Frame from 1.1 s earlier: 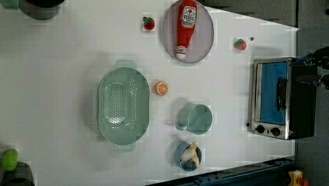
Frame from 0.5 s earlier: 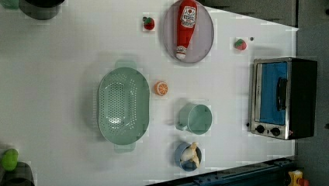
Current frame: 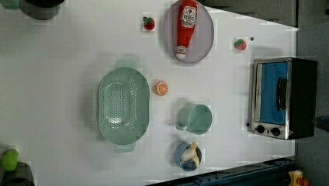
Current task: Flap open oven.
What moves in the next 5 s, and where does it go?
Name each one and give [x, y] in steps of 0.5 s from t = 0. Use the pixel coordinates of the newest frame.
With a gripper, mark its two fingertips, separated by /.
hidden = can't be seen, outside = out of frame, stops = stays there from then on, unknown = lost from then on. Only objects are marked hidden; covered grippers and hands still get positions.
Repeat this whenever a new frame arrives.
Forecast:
blue oven door with black handle: [272, 93] [272, 93] [272, 93] [272, 93] [272, 93] [272, 93] [270, 93] [260, 93] [248, 92] [245, 92] [245, 92]
black robot gripper: [315, 123]/[316, 120] [301, 116]/[303, 114] [301, 100]/[303, 100] [292, 96]/[294, 96] [283, 95]/[286, 95] [279, 95]/[282, 96] [272, 95]/[276, 95] [253, 95]/[257, 95] [234, 95]/[239, 95] [227, 93]/[232, 94] [257, 87]/[260, 86]

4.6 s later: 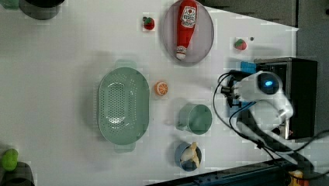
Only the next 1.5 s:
black robot gripper: [226, 92]/[230, 94] [269, 84]/[272, 82] [298, 86]/[299, 82] [317, 94]/[316, 89]

